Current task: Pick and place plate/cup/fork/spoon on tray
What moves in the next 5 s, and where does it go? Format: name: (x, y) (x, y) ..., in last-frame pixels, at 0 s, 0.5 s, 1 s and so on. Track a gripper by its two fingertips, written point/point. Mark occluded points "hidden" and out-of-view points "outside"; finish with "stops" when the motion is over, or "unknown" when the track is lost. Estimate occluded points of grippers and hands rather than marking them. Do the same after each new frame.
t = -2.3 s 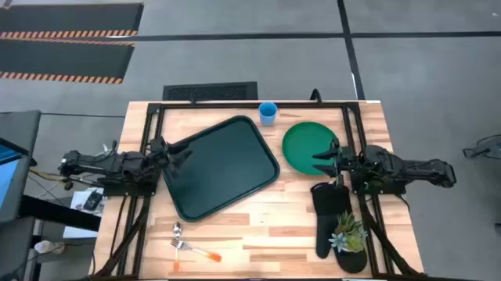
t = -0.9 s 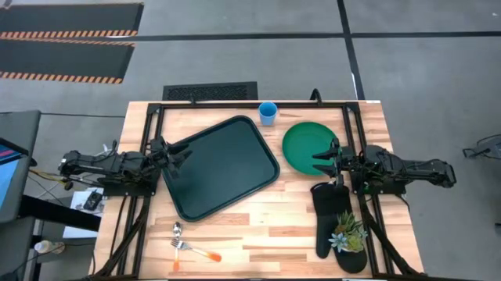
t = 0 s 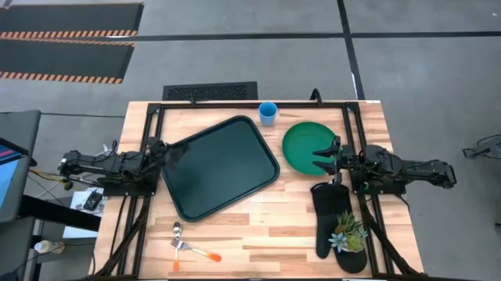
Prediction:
green plate: (311, 148) (311, 148) (311, 148) (311, 148) (311, 148) (310, 148) (308, 149) (307, 149) (306, 148) (302, 147) (294, 147)
robot's left gripper: (186, 142)/(188, 144) (183, 138)/(185, 140) (179, 132)/(177, 132) (171, 119)/(169, 119) (185, 123)/(189, 124) (196, 126)/(200, 128) (201, 125)/(206, 126) stops
robot's right gripper: (312, 162)/(312, 153) (314, 158)/(313, 153) (342, 122)/(337, 120) (336, 113)/(340, 114) (323, 139)/(333, 141) (328, 162)/(338, 165) (328, 164)/(337, 167) (329, 161)/(337, 164) (326, 160)/(334, 163) (324, 164)/(328, 165) (327, 156)/(327, 156)

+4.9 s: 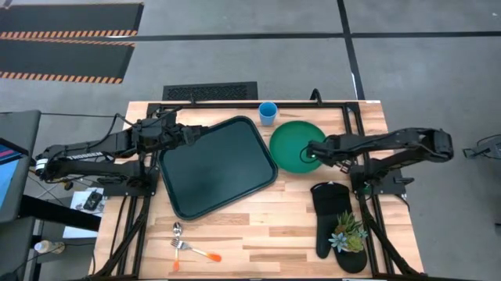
green plate: (298, 147) (277, 150) (257, 155) (243, 165) stops
robot's right gripper: (325, 158)/(325, 159) (318, 143)/(318, 143) (283, 157)/(283, 157) (269, 161)/(270, 161) (267, 163)/(270, 163) (263, 158)/(270, 157) (276, 130)/(285, 128) (276, 107)/(285, 107) (270, 113)/(278, 113) (275, 113)/(275, 113) (272, 99)/(273, 99)

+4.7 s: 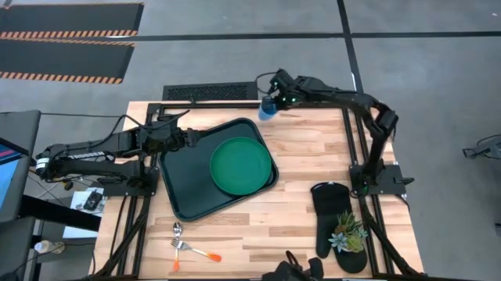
blue cup: (268, 109) (261, 107) (256, 114) (258, 116) (251, 119) (251, 118) (251, 118) (251, 120) (249, 121) (242, 117) (235, 114)
robot's left gripper: (198, 130)/(205, 131) (210, 118)/(215, 118) (228, 109)/(235, 111) (238, 113)/(244, 116) (238, 112)/(244, 115) (240, 114)/(244, 117) (241, 116)/(242, 116) (240, 117)/(244, 120) (241, 121)/(241, 121) (238, 123)/(238, 123) (235, 121)/(235, 121)
robot's right gripper: (275, 106)/(275, 106) (268, 105)/(269, 105) (264, 111)/(264, 111) (266, 114)/(266, 113) (259, 115)/(259, 115) (258, 114)/(258, 114) (256, 116)/(257, 115) (256, 118)/(256, 117) (253, 118)/(254, 118) stops

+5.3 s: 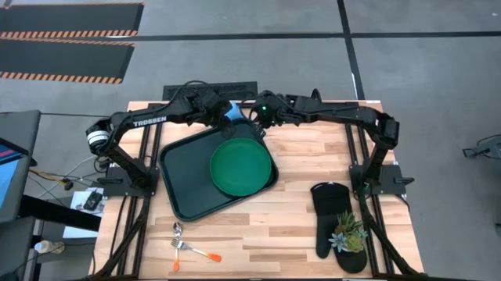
blue cup: (231, 112) (221, 112) (215, 112) (215, 113) (216, 115) (187, 127) (174, 134) (174, 134) (174, 134) (181, 130) (185, 125)
robot's left gripper: (227, 118)/(229, 121) (208, 99)/(215, 103) (220, 106)/(227, 110) (221, 106)/(228, 111) (218, 110)/(222, 113) (213, 115)/(213, 115) (196, 96)/(198, 97) (166, 108)/(180, 110) (162, 135)/(177, 132) (169, 138)/(181, 135) (179, 129)/(191, 128)
robot's right gripper: (258, 118)/(259, 116) (261, 115)/(267, 110) (274, 121)/(280, 117) (274, 123)/(280, 119) (277, 123)/(283, 119) (281, 123)/(287, 118) (302, 112)/(309, 108) (309, 113)/(317, 109) stops

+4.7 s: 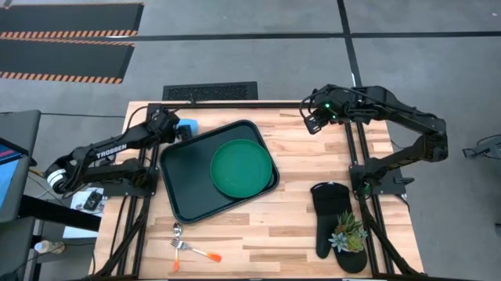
blue cup: (186, 127) (184, 123) (183, 118) (182, 114) (201, 105) (220, 100) (238, 111) (243, 119) stops
robot's left gripper: (175, 133)/(188, 131) (180, 127)/(192, 126) (186, 124)/(195, 122) (190, 120)/(191, 120) (212, 118)/(212, 118) (220, 106)/(220, 106) (234, 121)/(234, 121) (236, 126)/(236, 126) (235, 127)/(235, 127) (237, 127)/(237, 127) (239, 127)/(239, 127)
robot's right gripper: (312, 116)/(319, 112) (310, 115)/(318, 111) (310, 115)/(318, 111) (310, 115)/(318, 111) (312, 116)/(319, 111) (317, 117)/(324, 112) (322, 124)/(329, 120) (314, 141)/(321, 136) (293, 149)/(295, 140) (345, 107)/(348, 100) (348, 124)/(349, 116)

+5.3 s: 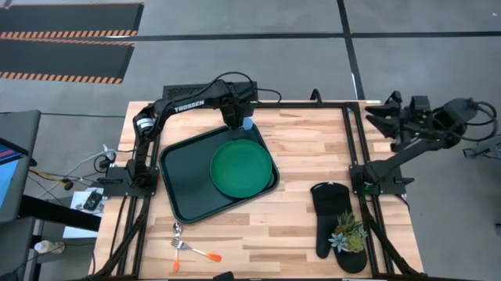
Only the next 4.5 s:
robot's left gripper: (238, 128)/(238, 128) (235, 125)/(235, 125) (235, 131)/(235, 131) (231, 132)/(231, 132) (231, 131)/(231, 131) (231, 133)/(231, 133) (231, 134)/(231, 136) (234, 125)/(235, 135) (242, 109)/(244, 120) (237, 88)/(242, 99)

